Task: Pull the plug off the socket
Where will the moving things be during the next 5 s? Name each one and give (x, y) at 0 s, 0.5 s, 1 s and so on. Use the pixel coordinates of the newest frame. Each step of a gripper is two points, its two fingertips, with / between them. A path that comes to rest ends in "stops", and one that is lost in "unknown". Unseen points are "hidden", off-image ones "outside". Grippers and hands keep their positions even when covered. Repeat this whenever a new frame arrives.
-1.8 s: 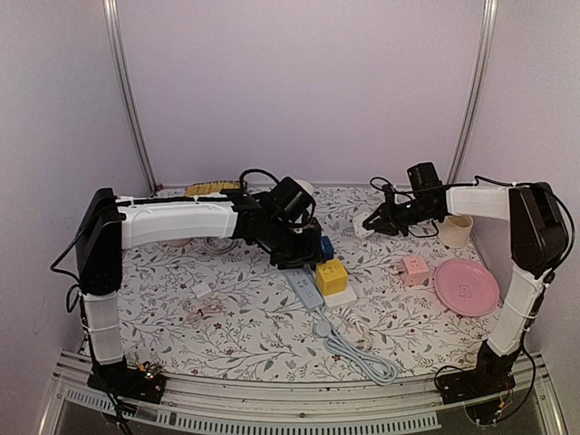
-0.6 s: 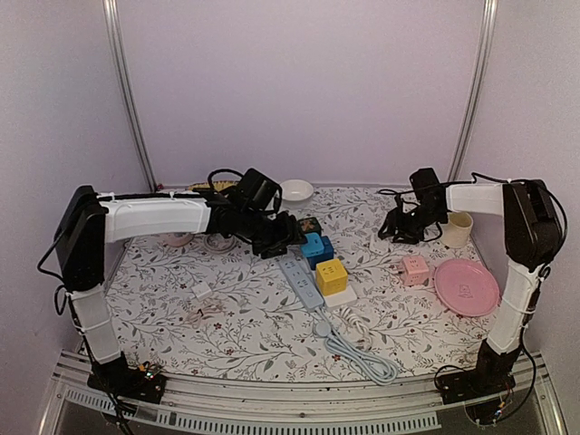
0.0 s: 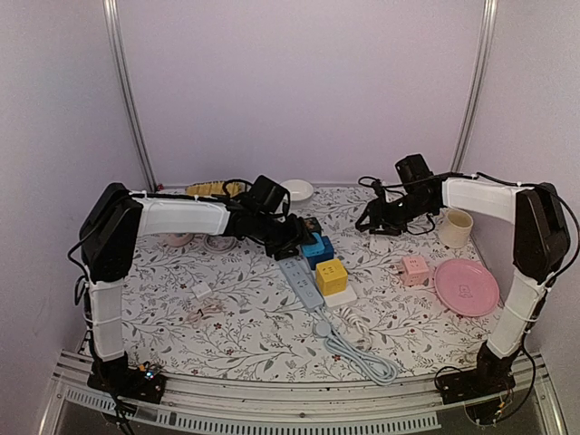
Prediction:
bright blue flat plug adapter: (311, 244) (312, 242) (313, 241) (313, 241) (313, 232) (300, 227) (259, 271) (248, 287) (255, 287) (264, 286) (264, 286)
robot's left gripper: (298, 252)/(315, 241) (304, 246)/(314, 239) (308, 238)/(313, 235) (309, 238)/(312, 234) (313, 224)/(316, 220) (293, 229)/(297, 225) (245, 272)/(251, 270) (240, 280)/(251, 277) (241, 274)/(259, 268) (265, 243)/(287, 233) (293, 253)/(314, 244)
robot's right gripper: (356, 226)/(369, 231) (328, 236)/(339, 239) (325, 245)/(335, 248) (325, 246)/(334, 248) (325, 246)/(333, 248) (325, 246)/(333, 247) (330, 238)/(343, 239) (335, 237)/(352, 237) (328, 249)/(354, 245) (319, 260)/(350, 255) (315, 277)/(346, 270)

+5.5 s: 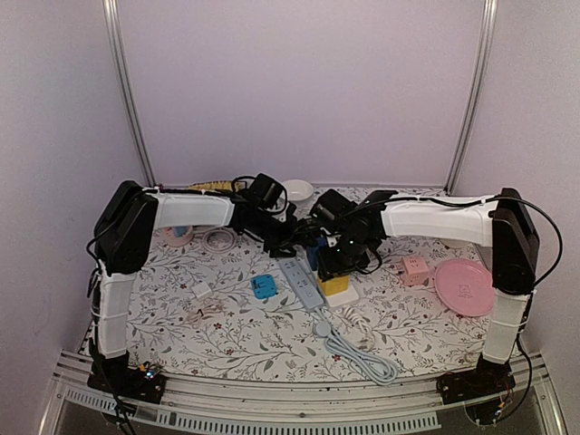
yellow cube adapter: (333, 278) (332, 278) (326, 267) (353, 266) (367, 267) (365, 266) stops
dark blue cube adapter: (320, 253) (319, 254) (316, 252) (316, 252) (316, 252) (316, 252) (316, 252) (316, 252) (316, 252) (317, 260) (321, 271)
dark green cube adapter: (309, 231) (307, 232) (305, 230) (305, 230) (305, 230) (305, 230) (305, 230) (305, 230) (305, 231) (303, 238) (305, 248)
white power strip with coloured sockets: (325, 268) (324, 269) (322, 266) (322, 266) (322, 266) (322, 266) (322, 266) (322, 266) (322, 267) (322, 274) (325, 286)
robot's left gripper: (295, 255)/(316, 246) (294, 257)/(314, 249) (292, 257)/(313, 251) (291, 256)/(312, 251) (292, 246)/(315, 242) (289, 241)/(310, 236) (282, 236)/(303, 231) (273, 235)/(294, 228) (268, 234)/(289, 226) (267, 242)/(287, 233) (273, 249)/(294, 241)
robot's right gripper: (321, 276)/(342, 270) (320, 275)/(342, 269) (309, 259)/(331, 253) (342, 254)/(364, 251) (372, 275)/(393, 274) (368, 275)/(395, 274) (355, 243)/(386, 243) (308, 237)/(339, 233) (301, 250)/(326, 245) (302, 254)/(322, 249) (309, 272)/(330, 266)

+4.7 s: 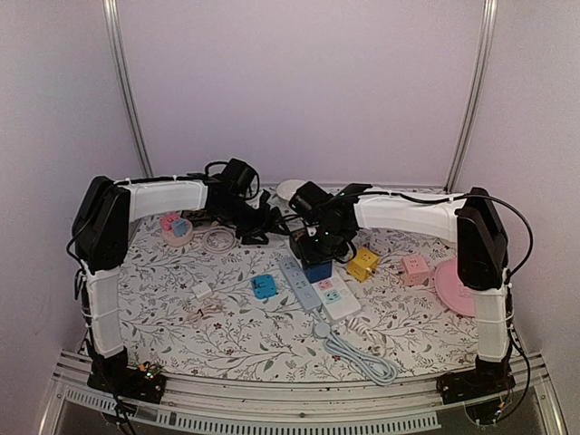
dark blue cube adapter: (317, 266) (324, 276) (324, 276) (324, 276) (324, 276) (325, 276) (330, 276) (363, 283) (393, 292) (392, 295) (386, 284)
white power strip with coloured sockets: (323, 281) (328, 291) stops
robot's left gripper: (269, 242)/(289, 233) (281, 251)/(301, 243) (282, 257)/(302, 250) (280, 258)/(301, 252) (279, 261)/(300, 255) (279, 261)/(299, 256) (279, 261)/(299, 256) (279, 261)/(300, 256) stops
robot's right gripper: (304, 264)/(325, 258) (310, 275)/(331, 269) (310, 274)/(331, 267) (309, 274)/(330, 267) (310, 274)/(330, 266) (311, 272)/(332, 264) (311, 270)/(332, 263) (324, 261)/(346, 255) (383, 284)/(405, 286) (381, 290)/(408, 293) (371, 264)/(404, 266)

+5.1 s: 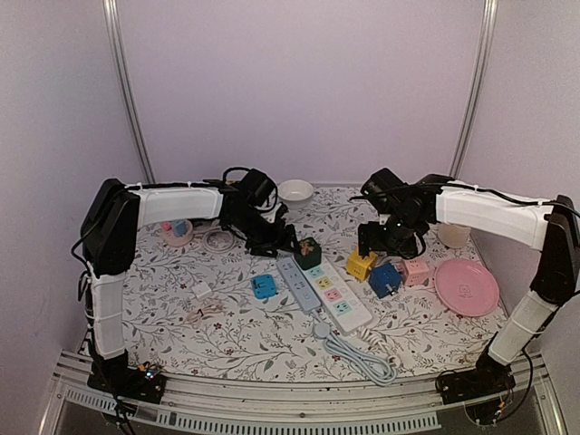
dark green cube adapter: (307, 253) (307, 253) (307, 253) (307, 253) (307, 254) (307, 255) (307, 254) (312, 248) (308, 235) (281, 220) (280, 228)
robot's left gripper: (278, 255)/(300, 252) (289, 229)/(311, 231) (301, 243)/(322, 253) (299, 250)/(317, 262) (300, 250)/(316, 261) (301, 250)/(317, 262) (298, 250)/(315, 260) (302, 244)/(319, 257) (294, 230)/(312, 237) (268, 221)/(286, 219) (272, 232)/(288, 229)
robot's right gripper: (361, 252)/(394, 253) (346, 256)/(371, 258) (344, 271)/(346, 271) (333, 280)/(334, 280) (332, 280)/(333, 281) (330, 276)/(331, 277) (330, 274)/(331, 275) (330, 274)/(332, 275) (332, 274)/(334, 274) (338, 241)/(341, 242) (343, 230)/(347, 232)

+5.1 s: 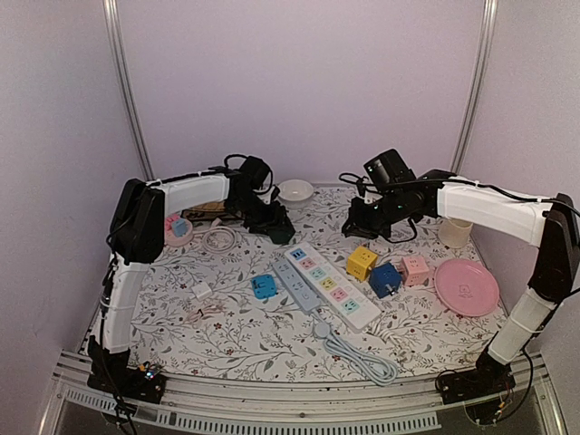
bright blue flat plug adapter: (264, 286) (264, 286) (264, 286) (264, 286) (264, 286) (264, 286) (266, 287) (275, 292) (302, 337) (316, 361) (316, 363)
round pink socket with cord: (178, 236) (178, 236) (178, 236) (178, 236) (178, 236) (178, 236) (181, 242) (197, 264) (242, 282) (263, 295) (260, 298)
small pink plug: (169, 221) (169, 221) (169, 221) (169, 221) (169, 221) hidden hidden hidden (269, 271) (267, 274) hidden
small pale blue plug: (179, 227) (179, 227) (179, 227) (179, 227) (179, 227) (179, 228) (183, 234) (197, 257) hidden hidden hidden
robot's left gripper: (271, 232)/(288, 229) (262, 232)/(288, 230) (247, 209)/(275, 208) (184, 205)/(211, 199) (167, 220)/(191, 211) (168, 231)/(187, 223) (169, 239)/(182, 233) (191, 260)/(206, 255) (239, 279)/(256, 276) (253, 291)/(269, 290) (249, 292)/(265, 292)
robot's right gripper: (343, 231)/(348, 232) (344, 230)/(348, 232) (343, 228)/(349, 230) (342, 226)/(349, 228) (341, 224)/(349, 227) (342, 226)/(350, 229) (340, 228)/(348, 231) (329, 239)/(336, 240) (313, 252)/(320, 254) (288, 259)/(295, 261) (268, 277)/(273, 279)

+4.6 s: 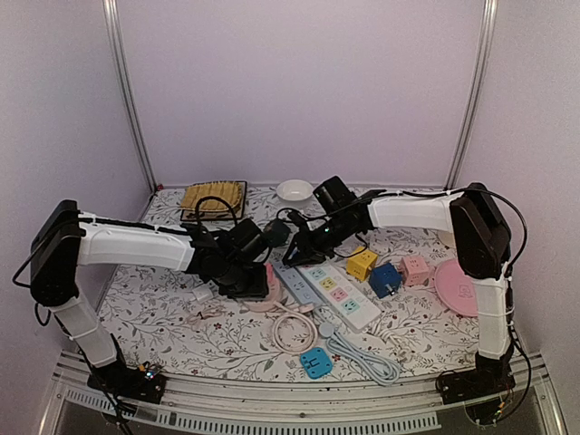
robot's left gripper: (251, 292)/(267, 291) (250, 293)/(266, 293) (248, 296)/(265, 296) (247, 296)/(264, 297) (245, 297)/(262, 298) (256, 296)/(273, 297) (255, 294)/(272, 294) (252, 289)/(268, 288) (252, 286)/(267, 284) (248, 284)/(264, 285) (241, 285)/(257, 284)
robot's right gripper: (283, 263)/(290, 265) (267, 280)/(271, 281) (264, 282)/(268, 284) (261, 279)/(265, 281) (261, 280)/(264, 282) (257, 272)/(259, 274) (256, 284)/(257, 284) stops

